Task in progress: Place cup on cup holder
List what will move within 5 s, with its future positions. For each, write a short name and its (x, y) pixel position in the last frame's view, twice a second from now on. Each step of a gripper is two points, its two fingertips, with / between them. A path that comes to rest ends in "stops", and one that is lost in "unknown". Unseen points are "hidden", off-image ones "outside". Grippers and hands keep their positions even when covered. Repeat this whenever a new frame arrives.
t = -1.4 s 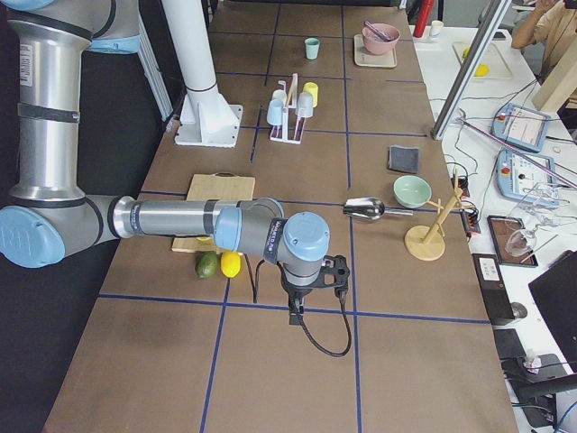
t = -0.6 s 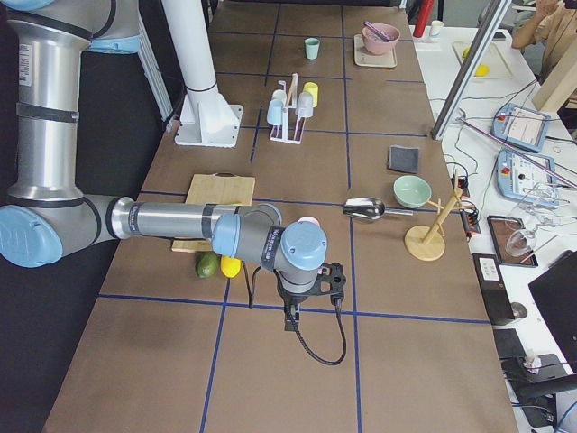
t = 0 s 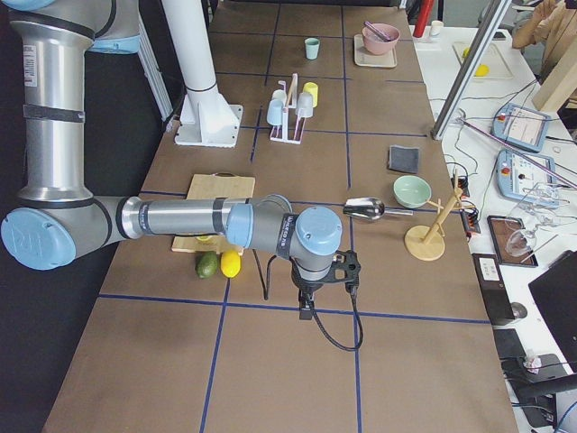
robot's left gripper: outside outside outside/(329, 0) (334, 6)/(331, 14) (335, 22)/(331, 30) (334, 28)/(330, 37) (327, 37)/(322, 45) (321, 37)/(318, 46) (322, 38)/(319, 47) (322, 40)/(320, 49) (319, 42)/(316, 52)
robot's right gripper: (305, 277)/(305, 311) (322, 248)/(323, 279) (329, 227)/(331, 254) (339, 221)/(340, 246) (341, 220)/(342, 244) (332, 219)/(332, 241) (322, 222)/(322, 244) (315, 224)/(315, 246) (310, 226)/(309, 247) (305, 227)/(305, 249) (302, 230)/(302, 246)

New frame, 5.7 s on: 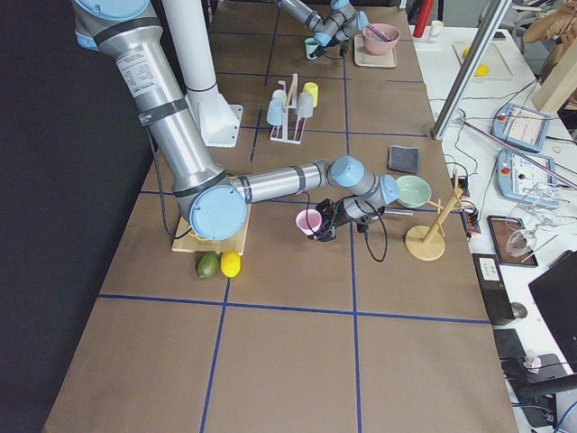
pink cup: (310, 222) (324, 203) (331, 187) (335, 177) (339, 169) (346, 161) (353, 144) (350, 124) (347, 106) hidden hidden
mint green cup: (312, 48) (311, 48) (312, 47) (316, 43) (323, 39) (335, 39) (343, 43) (343, 39) (341, 35) (318, 43) (295, 51)
robot's left gripper: (312, 48)/(309, 58) (309, 48)/(306, 57) (308, 48)/(306, 56) (311, 46)/(309, 53) (322, 41)/(319, 47) (336, 42)/(330, 46) (344, 49)/(336, 51) (346, 43)/(335, 45) (348, 42)/(335, 45) (330, 49)/(316, 53) (304, 55)/(290, 58)
robot's right gripper: (308, 221)/(309, 237) (324, 202)/(326, 219) (332, 185)/(337, 201) (335, 170)/(344, 185) (337, 163)/(349, 176) (342, 154)/(356, 164) (348, 135)/(364, 143) (352, 115)/(369, 121) (344, 92)/(359, 99) (329, 72)/(343, 80) (317, 70)/(331, 78)

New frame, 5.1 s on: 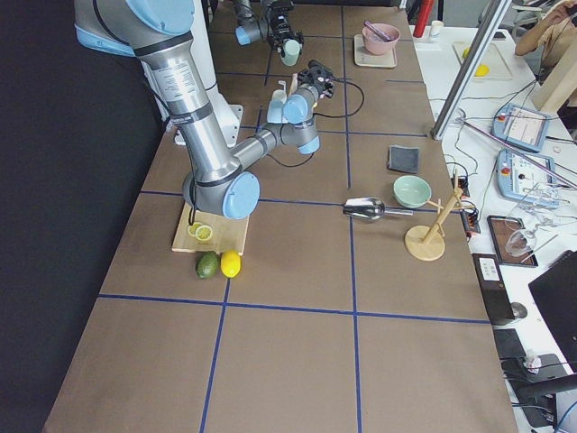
mint green cup: (290, 52) (289, 59) (287, 64) (286, 67) (285, 70) (284, 75) (282, 82) (280, 87) stops
robot's left gripper: (300, 56)/(285, 58) (294, 62)/(280, 65) (295, 67)/(281, 70) (294, 72)/(279, 75) (293, 72)/(279, 75) (292, 75)/(278, 78) (291, 77)/(277, 80) (293, 74)/(274, 78) (297, 66)/(277, 70) (314, 48)/(295, 55) (342, 49)/(326, 57)
robot's right gripper: (316, 72)/(330, 80) (313, 77)/(327, 85) (307, 78)/(321, 86) (302, 84)/(316, 91) (301, 87)/(315, 94) (301, 88)/(315, 95) (299, 87)/(319, 97) (304, 86)/(323, 95) (317, 84)/(336, 94) (330, 87)/(348, 98) (341, 100)/(358, 112)

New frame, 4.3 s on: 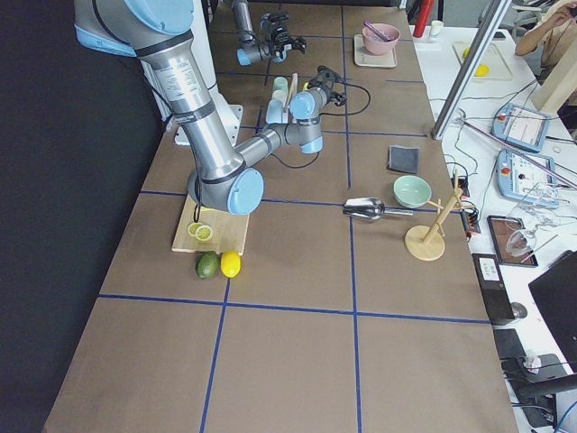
robot's left gripper: (303, 55)/(283, 59) (331, 46)/(314, 54) (346, 54)/(331, 62) (347, 55)/(333, 62) (338, 49)/(327, 57) (335, 40)/(325, 47) (331, 22)/(324, 29) (324, 3)/(323, 10) outside outside outside
robot's right gripper: (324, 84)/(342, 95) (336, 91)/(353, 103) (344, 110)/(359, 123) (344, 131)/(358, 145) (343, 148)/(357, 162) (344, 167)/(356, 184) (341, 194)/(348, 216) (339, 226)/(340, 252) (322, 248)/(318, 276) (302, 262)/(300, 292) (294, 273)/(292, 304)

